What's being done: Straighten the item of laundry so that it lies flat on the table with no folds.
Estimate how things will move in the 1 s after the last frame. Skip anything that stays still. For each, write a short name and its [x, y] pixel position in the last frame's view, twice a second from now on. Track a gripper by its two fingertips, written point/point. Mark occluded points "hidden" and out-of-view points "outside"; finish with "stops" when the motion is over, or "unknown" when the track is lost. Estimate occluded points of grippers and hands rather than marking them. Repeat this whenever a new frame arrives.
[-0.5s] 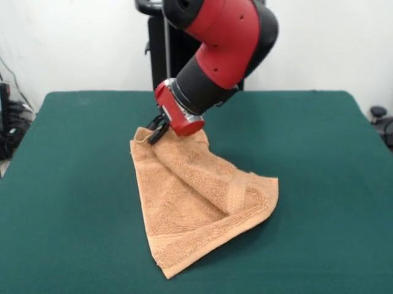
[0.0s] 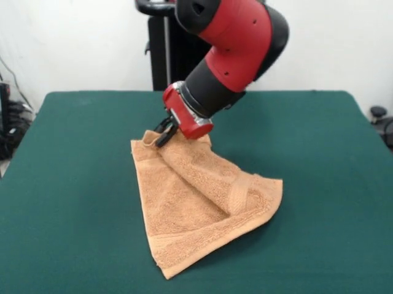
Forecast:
gripper: [159, 141]/[159, 141] [174, 145]/[174, 145] [186, 145]/[186, 145]

